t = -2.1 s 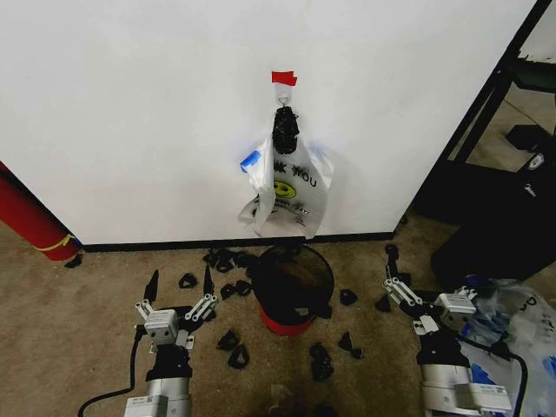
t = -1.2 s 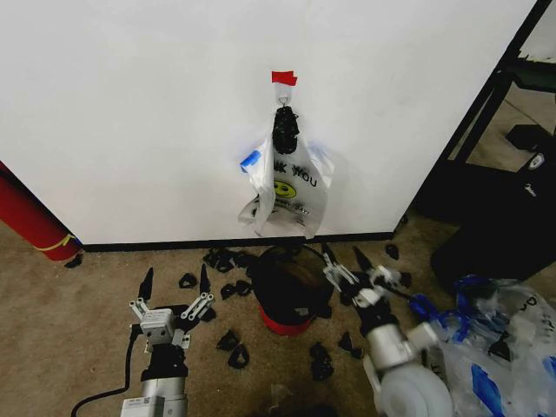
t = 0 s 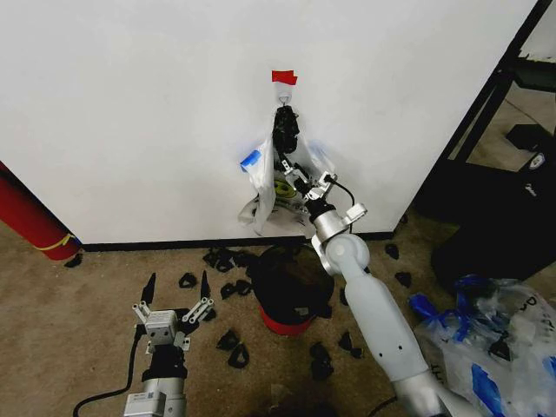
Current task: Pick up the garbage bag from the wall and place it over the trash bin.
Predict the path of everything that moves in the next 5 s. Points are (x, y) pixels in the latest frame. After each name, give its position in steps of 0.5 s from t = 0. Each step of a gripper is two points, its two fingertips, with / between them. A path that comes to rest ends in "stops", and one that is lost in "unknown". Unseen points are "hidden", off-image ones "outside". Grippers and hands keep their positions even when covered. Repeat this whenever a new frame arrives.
robot's right gripper: (294, 163)/(281, 154) (287, 156)/(272, 145) (283, 148)/(273, 140) (281, 145)/(278, 143) (280, 146)/(280, 146) (286, 145)/(279, 140) (287, 145)/(285, 143) (287, 145)/(287, 145) (296, 148)/(290, 141) (295, 148)/(291, 144) (292, 146)/(292, 146)

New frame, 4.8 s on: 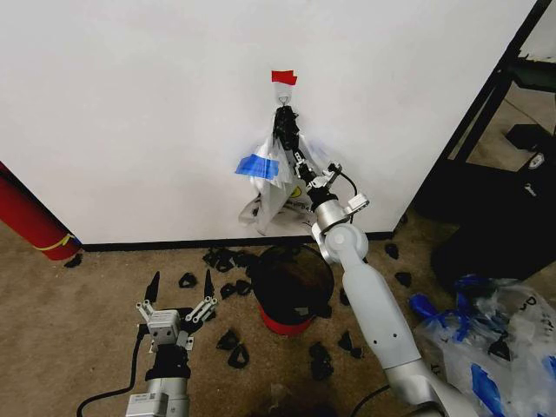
white plastic bag with blue tape: (285, 184) (286, 184) (286, 184) (286, 185) (287, 185) (286, 185) (286, 185) (288, 186) (294, 189) (303, 198) (312, 209)
robot's right gripper: (294, 146)/(294, 146) (292, 155)/(292, 155) (306, 185)/(306, 185) (301, 162)/(298, 159) (297, 162)/(287, 150) (291, 157)/(285, 149) (287, 151)/(286, 150) (294, 162)/(294, 162) (317, 200)/(317, 200) (342, 241)/(342, 241) (352, 292)/(352, 292)

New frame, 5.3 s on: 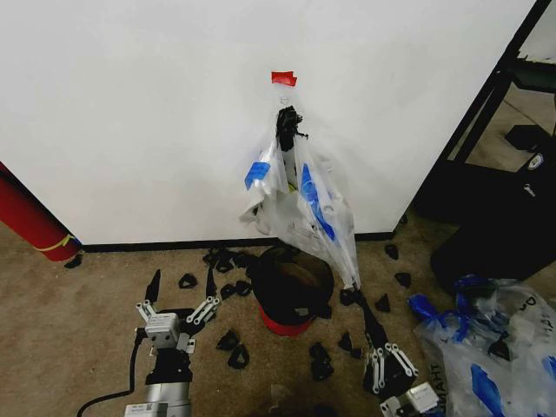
white plastic bag with blue tape: (318, 216) (323, 217) (323, 212) (314, 200) (314, 196) (315, 195) (315, 195) (315, 195) (307, 198) (297, 202) (292, 203)
robot's left gripper: (160, 272)/(208, 269) (157, 274)/(206, 270) (170, 264)/(216, 261) (213, 229)/(250, 226) (269, 204)/(305, 212) (295, 197)/(328, 207) (295, 193)/(321, 202) (299, 192)/(309, 195) (291, 183)/(291, 183) (288, 188)/(289, 188) (287, 194)/(287, 194)
robot's right gripper: (367, 315)/(367, 315) (381, 326)/(381, 326) (372, 270)/(371, 270) (371, 229)/(370, 229) (376, 232)/(376, 232) (381, 232)/(381, 232) (380, 231)/(380, 231) (380, 229)/(380, 229) (375, 232)/(375, 232) (401, 233)/(379, 235) (371, 184)/(338, 209)

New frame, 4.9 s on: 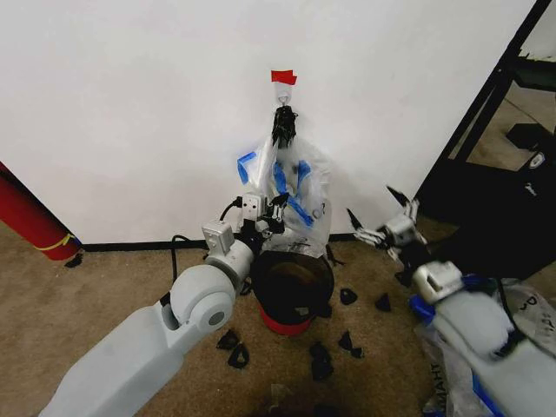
white plastic bag with blue tape: (292, 203) (288, 203) (276, 202) (278, 202) (284, 203) stops
robot's left gripper: (286, 194)/(287, 194) (286, 195)/(286, 195) (284, 196)/(284, 196) (279, 198)/(280, 198) (276, 198)/(276, 198) (272, 199)/(272, 199) (272, 201)/(272, 201) stops
robot's right gripper: (381, 187)/(347, 209) (322, 185)/(303, 215) (296, 190)/(284, 212) (274, 190)/(266, 204) (291, 200)/(291, 200) (298, 194)/(298, 194) (316, 201)/(316, 201) (318, 200)/(307, 210) (308, 198)/(287, 219) (297, 200)/(289, 208) (299, 203)/(299, 203)

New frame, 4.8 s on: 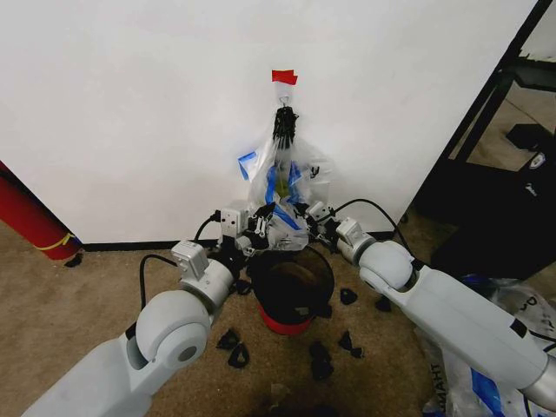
white plastic bag with blue tape: (282, 203) (287, 208) (296, 217) (305, 234) (306, 253) (301, 253) (294, 260) (292, 268) (299, 276) (302, 284) (298, 294)
robot's left gripper: (272, 204)/(272, 204) (263, 203)/(263, 203) (258, 226)/(258, 226) (258, 239)/(258, 239) (259, 249)/(259, 249) (257, 244)/(257, 244) (249, 248)/(249, 248) (250, 265)/(250, 265) (245, 284)/(245, 284) (242, 298)/(242, 298) (242, 308)/(242, 308)
robot's right gripper: (297, 206)/(297, 206) (313, 195)/(313, 195) (348, 210)/(348, 210) (367, 228)/(367, 228) (367, 245)/(367, 245) (350, 219)/(350, 219) (315, 240)/(315, 240) (334, 261)/(333, 261) (361, 276)/(361, 275) (367, 288)/(367, 288) (358, 294)/(357, 294)

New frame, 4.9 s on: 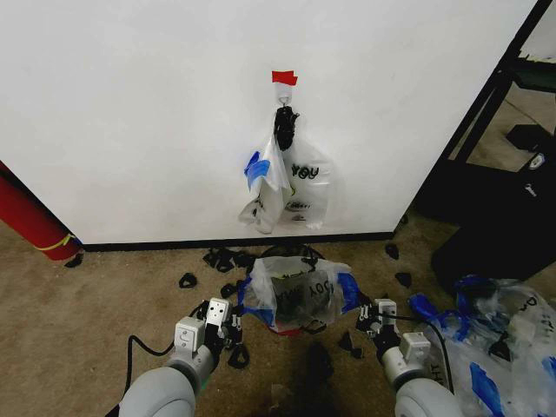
robot's left gripper: (242, 306)/(242, 306) (239, 313)/(240, 313) (234, 314)/(234, 314) (235, 315)/(239, 316) (226, 315)/(251, 323) (214, 310)/(255, 320) (218, 250)/(256, 262) (245, 234)/(272, 247) (267, 243)/(285, 255) (276, 246)/(281, 251) (284, 250)/(285, 251)
robot's right gripper: (358, 294)/(358, 294) (357, 295)/(357, 295) (354, 284)/(354, 284) (355, 283)/(352, 283) (377, 280)/(356, 282) (407, 273)/(370, 277) (428, 296)/(385, 296) (443, 311)/(396, 308) (445, 307)/(396, 304) (445, 307)/(396, 303) (452, 308)/(402, 302)

